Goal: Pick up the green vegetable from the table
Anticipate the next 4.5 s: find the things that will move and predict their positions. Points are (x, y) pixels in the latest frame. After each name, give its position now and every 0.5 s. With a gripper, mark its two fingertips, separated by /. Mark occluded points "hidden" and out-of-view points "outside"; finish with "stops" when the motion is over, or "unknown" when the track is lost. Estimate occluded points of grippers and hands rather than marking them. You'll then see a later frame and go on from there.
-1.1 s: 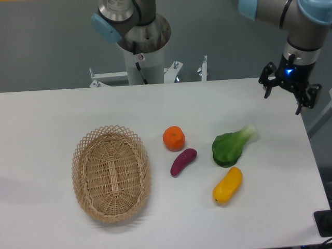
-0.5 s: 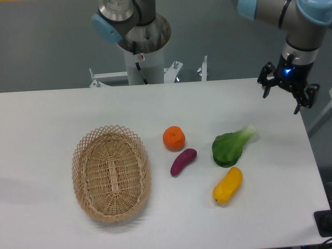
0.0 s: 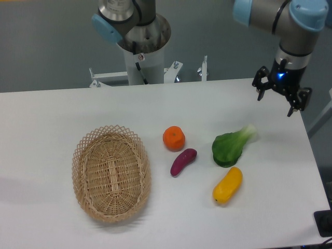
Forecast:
green bok choy: (232, 147) (232, 147) (232, 147) (232, 147) (232, 147) (233, 147) (241, 143) (246, 145) (247, 155) (247, 160)
gripper: (289, 114)/(262, 100) (278, 126)/(255, 110) (268, 131)/(249, 113) (259, 136)/(242, 119) (255, 139)/(239, 123) (250, 137)/(243, 130) (261, 130)/(254, 124) (265, 131)/(257, 126) (267, 137)/(256, 133) (260, 145)/(248, 141)

